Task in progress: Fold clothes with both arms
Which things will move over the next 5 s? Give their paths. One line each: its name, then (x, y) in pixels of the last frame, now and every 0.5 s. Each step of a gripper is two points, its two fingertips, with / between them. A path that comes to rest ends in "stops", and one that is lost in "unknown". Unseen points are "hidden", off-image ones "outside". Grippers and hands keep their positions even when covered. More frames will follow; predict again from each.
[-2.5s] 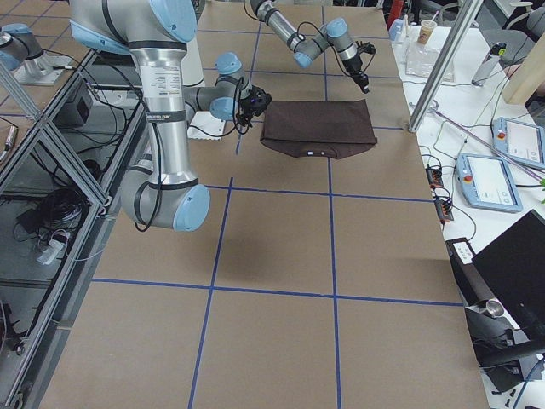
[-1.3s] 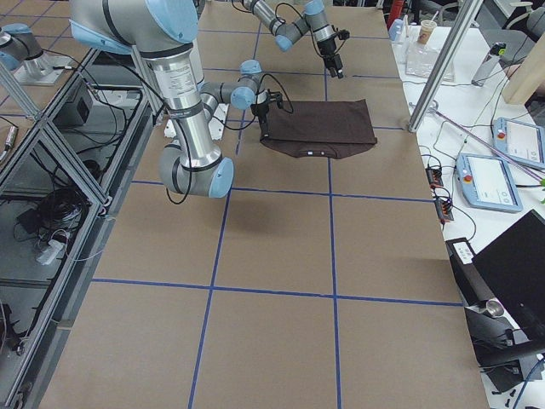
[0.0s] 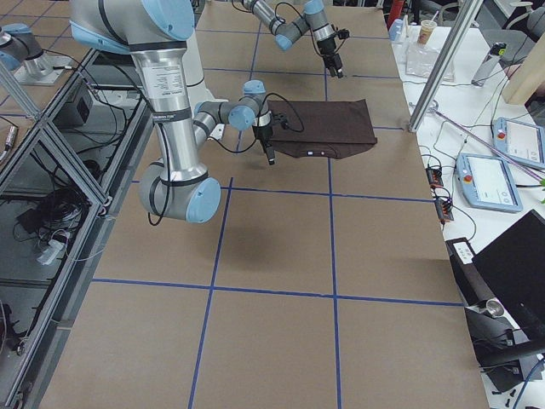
robot's right gripper: (267, 153)/(272, 164) (276, 135)/(282, 146) (276, 130)/(281, 141) (270, 134)/(275, 145) (272, 140)/(277, 151) (271, 156)/(276, 167) (271, 147)/(274, 159) (270, 135)/(262, 147) (274, 137)/(264, 147) stops

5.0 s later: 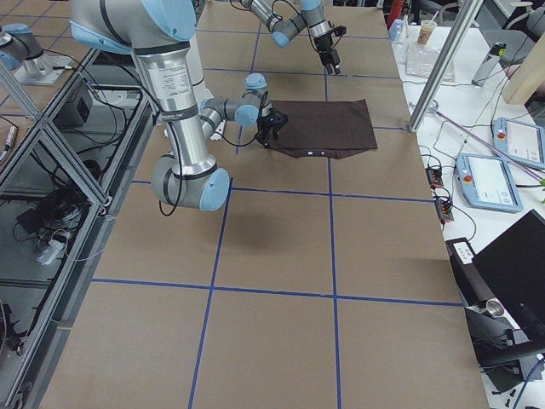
dark brown T-shirt: (318, 129) (318, 129) (318, 128) (318, 128) (318, 128) (318, 128) (318, 128) (318, 128) (312, 126) (306, 125) (303, 123)
robot's left gripper: (331, 74)/(337, 74) (330, 74)/(337, 74) (324, 75)/(331, 74) (289, 83)/(297, 82) (271, 92)/(279, 93) (267, 97)/(273, 99) (265, 100)/(270, 102) (265, 102)/(268, 103) (266, 102)/(266, 102) (263, 91)/(263, 91) (255, 73)/(256, 73)
robot's right gripper: (276, 140)/(268, 147) (272, 143)/(271, 144) (272, 138)/(272, 139) (272, 135)/(272, 135) (272, 135)/(271, 136) (272, 134)/(271, 135) (272, 134)/(271, 135) (272, 134)/(271, 135) (272, 134)/(271, 135) (267, 130)/(267, 130) (263, 116)/(262, 116)

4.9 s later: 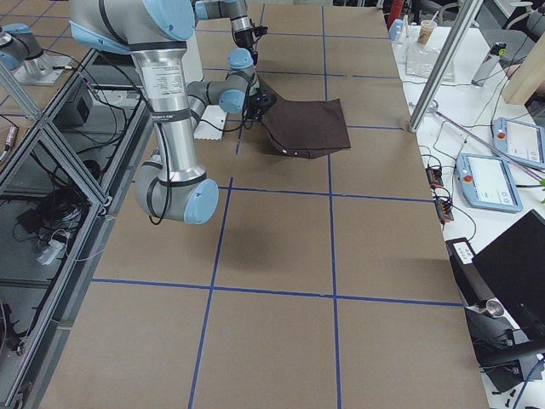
dark brown T-shirt: (301, 124) (309, 123) (312, 123) (315, 124) (324, 125) stops
robot's left gripper: (254, 76)/(254, 75) (279, 70)/(280, 70) (302, 70)/(303, 70) (323, 81)/(323, 82) (346, 74)/(349, 77) (333, 74)/(338, 78) (309, 97)/(310, 98) (302, 100)/(302, 100) (299, 100)/(299, 100) (298, 96)/(298, 96) (301, 80)/(301, 80)
robot's right gripper: (260, 118)/(260, 119) (288, 113)/(288, 113) (310, 115)/(309, 116) (328, 122)/(328, 123) (359, 121)/(354, 128) (359, 120)/(347, 135) (352, 127)/(340, 143) (351, 125)/(338, 141) (350, 125)/(337, 141) (348, 127)/(336, 143) (336, 153)/(326, 170)

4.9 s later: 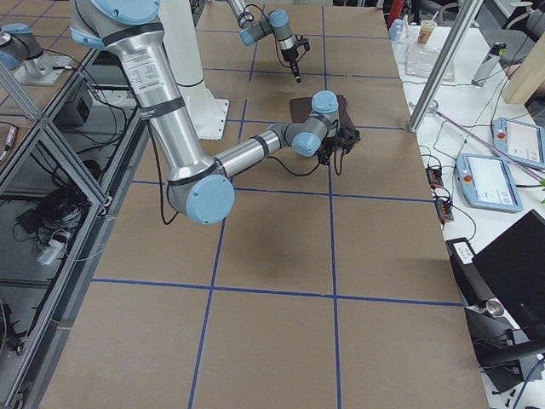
robot's left gripper: (298, 84)/(298, 84) (309, 58)/(309, 58) (320, 22)/(320, 23) (309, 3)/(307, 8) (304, 1)/(303, 7) outside/(302, 3) outside/(302, 3) outside outside stops
robot's right gripper: (339, 145)/(328, 162) (331, 189)/(324, 209) (328, 224)/(327, 249) (307, 236)/(310, 262) (300, 236)/(301, 263) (302, 236)/(304, 264) (303, 237)/(305, 264) (302, 239)/(304, 267) (302, 233)/(303, 261) (298, 245)/(299, 273) (295, 248)/(296, 276)

